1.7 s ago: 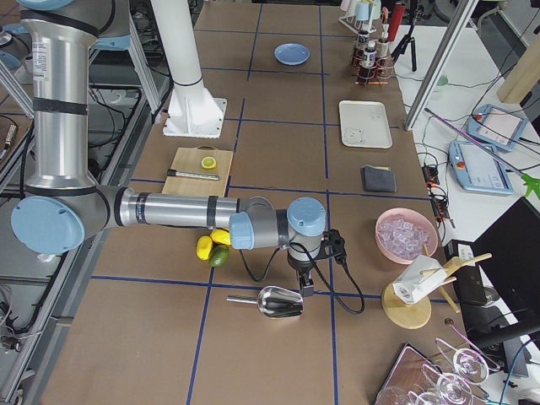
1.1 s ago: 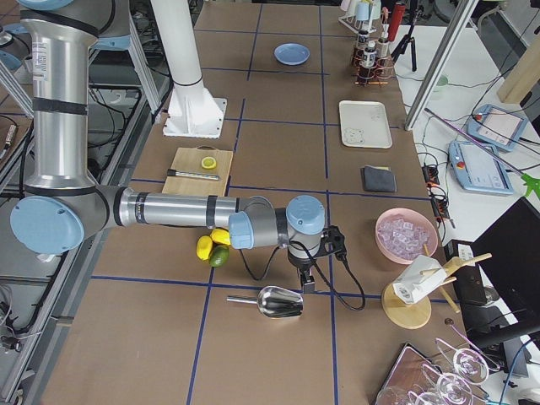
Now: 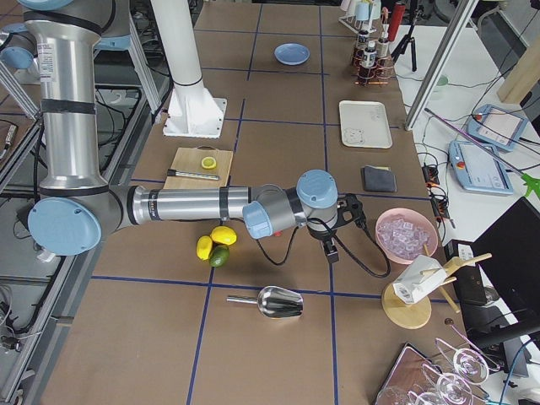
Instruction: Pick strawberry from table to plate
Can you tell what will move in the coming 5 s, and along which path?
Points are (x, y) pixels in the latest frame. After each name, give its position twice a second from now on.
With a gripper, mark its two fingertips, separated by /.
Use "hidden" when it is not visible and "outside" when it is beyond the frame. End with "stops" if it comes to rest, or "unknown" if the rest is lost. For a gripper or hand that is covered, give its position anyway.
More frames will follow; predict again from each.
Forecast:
blue plate: (292, 54) (292, 54) (292, 54) (292, 54) (293, 60) (295, 77) (297, 95) (298, 110) (294, 114) (290, 118) (289, 119)
right gripper: (333, 262)/(332, 256) (333, 262)/(331, 256) (333, 262)/(331, 256) (332, 263)/(330, 256) (332, 263)/(330, 256) (332, 262)/(330, 255) (332, 261)/(330, 254) (332, 260)/(330, 253) (332, 259)/(330, 253) (332, 259)/(330, 252) (332, 247)/(330, 240)
left gripper: outside outside (303, 38)/(303, 35) (299, 42)/(299, 39) (296, 52)/(296, 49) (296, 68)/(296, 66) (297, 85)/(297, 82) (297, 98)/(297, 95) (294, 99)/(294, 96) (291, 100)/(291, 96) outside

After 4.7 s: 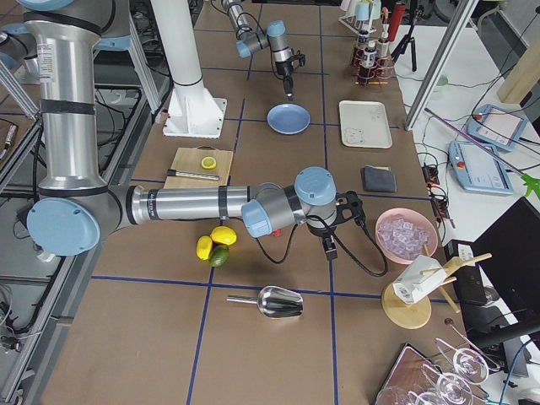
red strawberry: (276, 232) (276, 232) (276, 232) (276, 232) (276, 232) (276, 232) (276, 232) (283, 201) (291, 160) (300, 120) (295, 117)
right gripper: (332, 259)/(330, 252) (332, 241)/(330, 234) (332, 222)/(331, 216) (323, 217)/(321, 211) (301, 227)/(299, 222) (282, 236)/(280, 230) (278, 235)/(277, 230) (283, 204)/(283, 199) (291, 163)/(291, 158) (300, 122)/(300, 118) (295, 120)/(295, 116)

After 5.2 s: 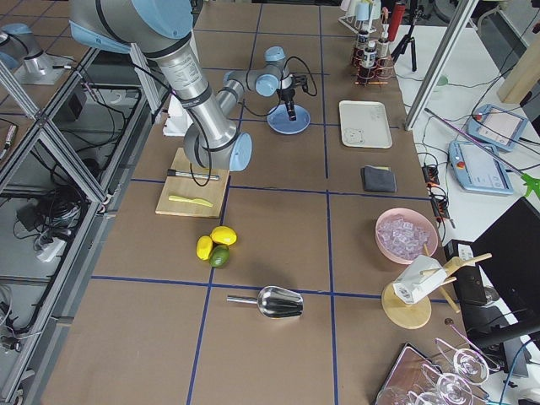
right gripper: (293, 121)/(293, 116) (291, 122)/(291, 117) (289, 124)/(289, 118) (310, 137)/(312, 131) (340, 154)/(343, 149) (347, 193)/(350, 187) (328, 255)/(328, 249) (313, 305)/(311, 297) (312, 303)/(310, 295) (311, 300)/(310, 292) (310, 298)/(309, 290)

